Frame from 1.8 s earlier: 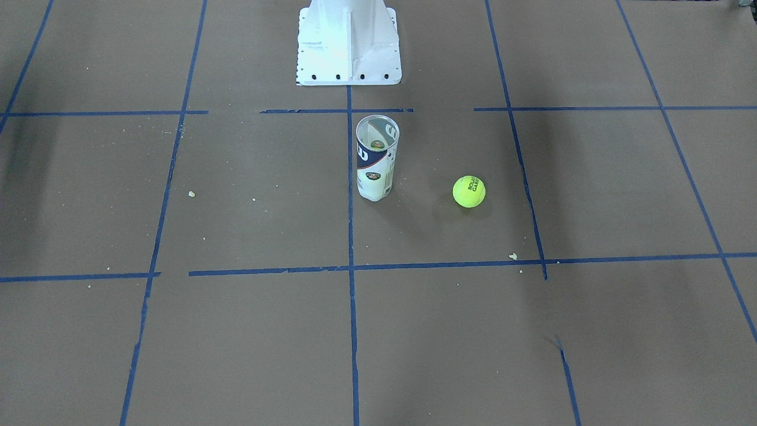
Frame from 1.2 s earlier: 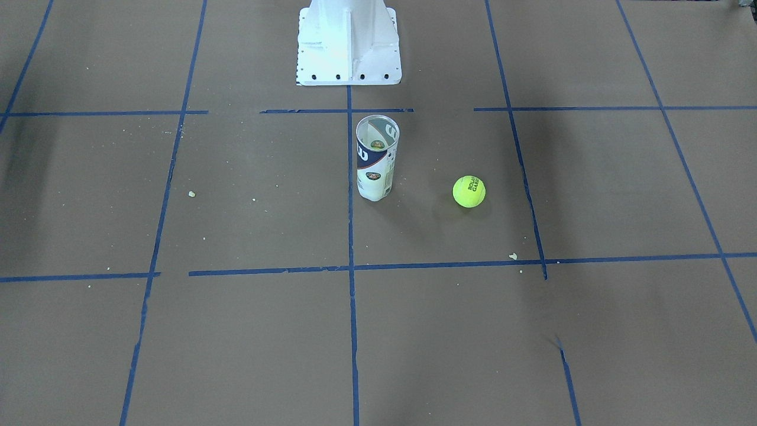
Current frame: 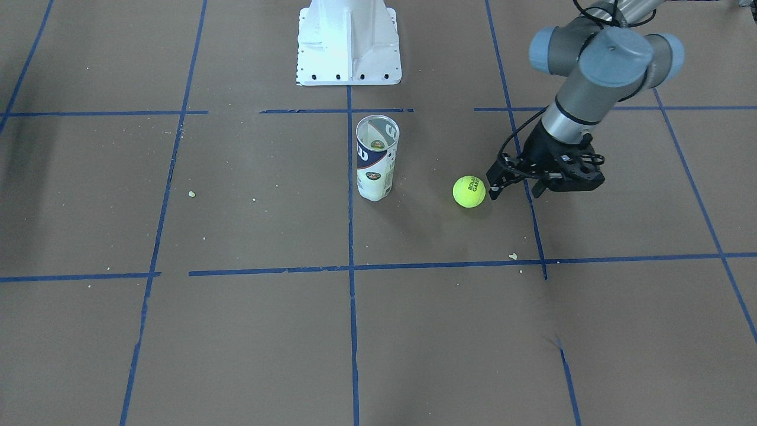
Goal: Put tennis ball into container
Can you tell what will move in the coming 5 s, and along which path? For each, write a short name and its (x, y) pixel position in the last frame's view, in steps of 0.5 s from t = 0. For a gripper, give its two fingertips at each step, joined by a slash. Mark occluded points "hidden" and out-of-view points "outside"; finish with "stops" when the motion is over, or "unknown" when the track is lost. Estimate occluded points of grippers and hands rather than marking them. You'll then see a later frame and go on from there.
yellow tennis ball: (468, 192) (468, 192) (468, 192) (468, 192) (468, 192) (469, 191) (466, 182) (451, 145) (420, 131) (385, 121) (381, 127)
robot's left gripper: (535, 197)/(496, 198) (496, 191)/(456, 194) (491, 188)/(451, 191) (493, 191)/(454, 195) (491, 195)/(453, 199) (488, 197)/(452, 201) (480, 196)/(453, 198) (464, 152)/(436, 157) (420, 124)/(393, 135) (394, 123)/(367, 137) (390, 124)/(365, 138)

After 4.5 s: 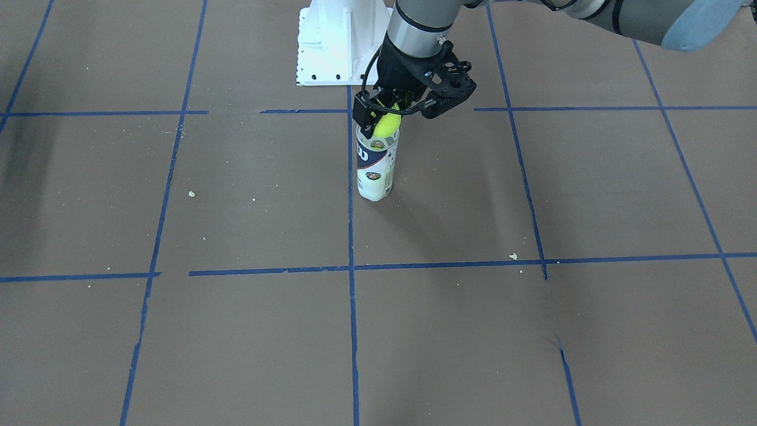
yellow tennis ball: (383, 121) (381, 128) (379, 135) (377, 142) stops
robot's left gripper: (393, 123)/(367, 137) (390, 124)/(365, 137) (392, 124)/(365, 138) (399, 120)/(363, 140) (440, 131)/(400, 147) (572, 151)/(526, 159) outside/(732, 158) outside outside outside outside

